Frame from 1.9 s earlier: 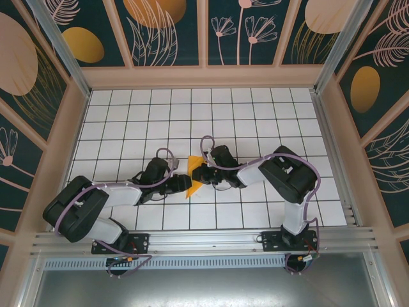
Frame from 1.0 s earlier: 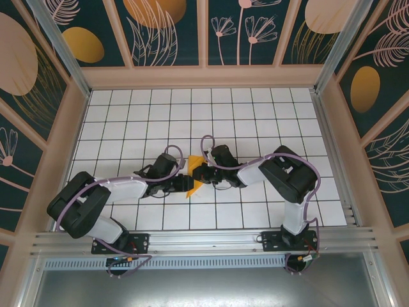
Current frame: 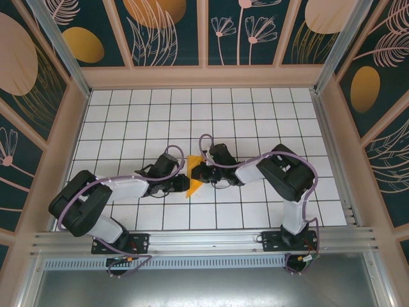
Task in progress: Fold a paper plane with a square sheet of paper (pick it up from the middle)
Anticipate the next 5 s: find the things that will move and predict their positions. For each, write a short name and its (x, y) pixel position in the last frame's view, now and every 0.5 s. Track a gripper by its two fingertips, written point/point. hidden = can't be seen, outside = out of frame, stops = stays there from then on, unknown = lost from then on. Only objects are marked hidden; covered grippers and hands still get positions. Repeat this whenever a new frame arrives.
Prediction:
robot's left gripper: (187, 185)/(189, 185) (179, 182)/(181, 181) (184, 183)/(185, 182) (193, 184)/(194, 184) (191, 188)/(191, 188) (190, 192)/(191, 192) (185, 198)/(186, 198) (192, 187)/(193, 187) (189, 193)/(191, 193) (185, 197)/(186, 196) (192, 190)/(194, 190)

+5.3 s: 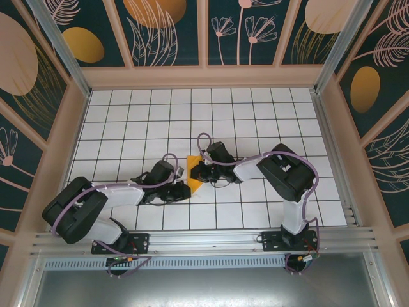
robot's left gripper: (190, 196)/(192, 195) (184, 196)/(186, 196) (189, 192)/(191, 191) (179, 198)/(181, 197) (184, 185)/(184, 185) (189, 183)/(189, 183) stops
robot's right gripper: (191, 176)/(192, 176) (191, 176)/(192, 176) (190, 176)/(192, 177) (190, 176)/(191, 176) (189, 175)/(190, 176) (189, 175)/(190, 176) (194, 172)/(196, 173) (187, 173)/(188, 173) (193, 171)/(194, 171) (204, 158)/(205, 159) (213, 148)/(215, 149)

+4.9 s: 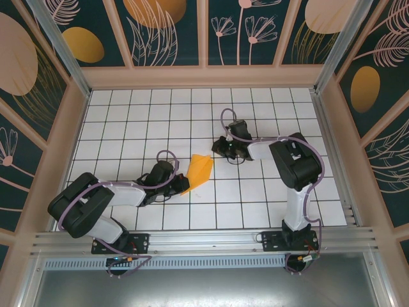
robot's left gripper: (188, 184)/(188, 184) (188, 184)/(188, 184) (188, 184)/(188, 184) (188, 185)/(188, 185) (188, 185)/(188, 185) (188, 185)/(188, 185) (189, 179)/(189, 179) (193, 182)/(193, 182) (184, 192)/(185, 192) (178, 197)/(178, 197) (187, 181)/(188, 181)
robot's right gripper: (213, 149)/(214, 149) (198, 152)/(199, 152) (203, 165)/(203, 165) (211, 155)/(212, 155) (205, 149)/(206, 149) (197, 169)/(197, 169) stops

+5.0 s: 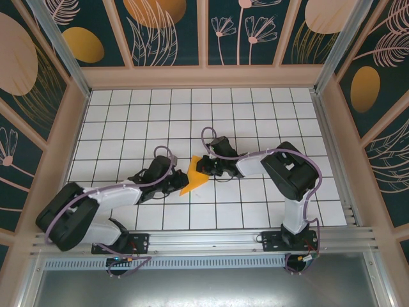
robot's right gripper: (197, 169)/(198, 169) (197, 168)/(198, 168) (190, 178)/(191, 178) (190, 179)/(191, 179) (200, 166)/(201, 166) (211, 154)/(212, 154) (218, 151)/(221, 152) (211, 171)/(218, 175) (207, 173)/(214, 178) (205, 174)/(212, 179) (203, 173)/(209, 178)

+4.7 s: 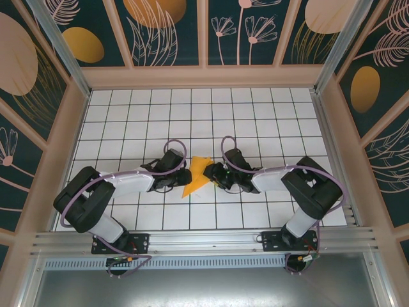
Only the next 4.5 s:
orange folded paper: (198, 175) (197, 174) (197, 173) (196, 172) (197, 167) (204, 158) (214, 163) (203, 171) stops
robot's left gripper: (184, 178)/(189, 178) (184, 178)/(188, 178) (184, 178)/(188, 178) (185, 178)/(188, 178) (186, 179)/(190, 178) (172, 167)/(179, 165) (151, 167)/(159, 164) (145, 174)/(153, 170) (150, 177)/(159, 174) (155, 177)/(164, 173)
robot's right gripper: (204, 174)/(211, 179) (201, 172)/(208, 177) (197, 167)/(203, 173) (195, 166)/(199, 170) (193, 166)/(195, 167) (205, 149)/(207, 150) (213, 160)/(214, 160) (182, 175)/(199, 170) (211, 166)/(222, 167) (211, 164)/(215, 166)

